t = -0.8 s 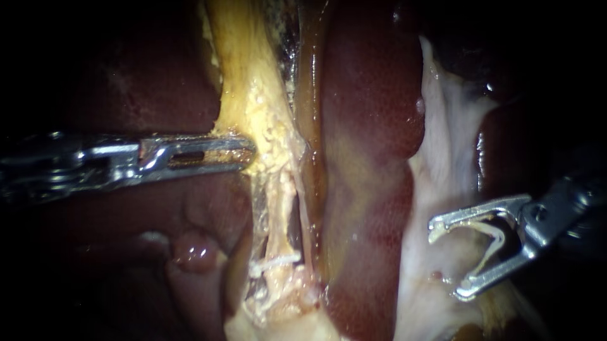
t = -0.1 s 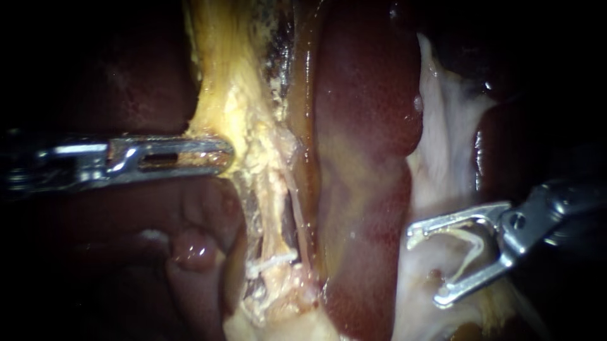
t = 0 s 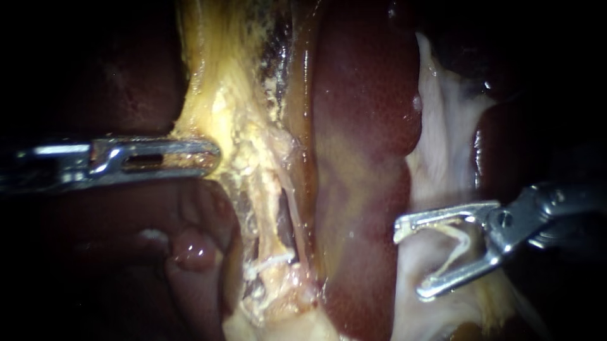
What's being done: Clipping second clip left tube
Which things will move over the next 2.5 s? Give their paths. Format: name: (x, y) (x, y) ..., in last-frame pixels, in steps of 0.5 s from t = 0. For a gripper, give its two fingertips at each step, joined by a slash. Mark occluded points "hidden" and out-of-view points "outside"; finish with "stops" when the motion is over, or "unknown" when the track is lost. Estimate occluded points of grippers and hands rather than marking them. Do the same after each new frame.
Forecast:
white surgical clip: (443, 246) (374, 241) (316, 234) (304, 237) (291, 242) (280, 248)
yellow gallbladder with ducts: (237, 116) (230, 116) (224, 117) stops
left gripper: (221, 156)/(218, 162) (212, 158)/(209, 165) (205, 161)/(201, 168) stops
right gripper: (396, 224)/(420, 295) (333, 223)/(349, 283) (281, 220)/(289, 269) (271, 224)/(278, 270) (260, 228)/(262, 276) (251, 236)/(250, 285)

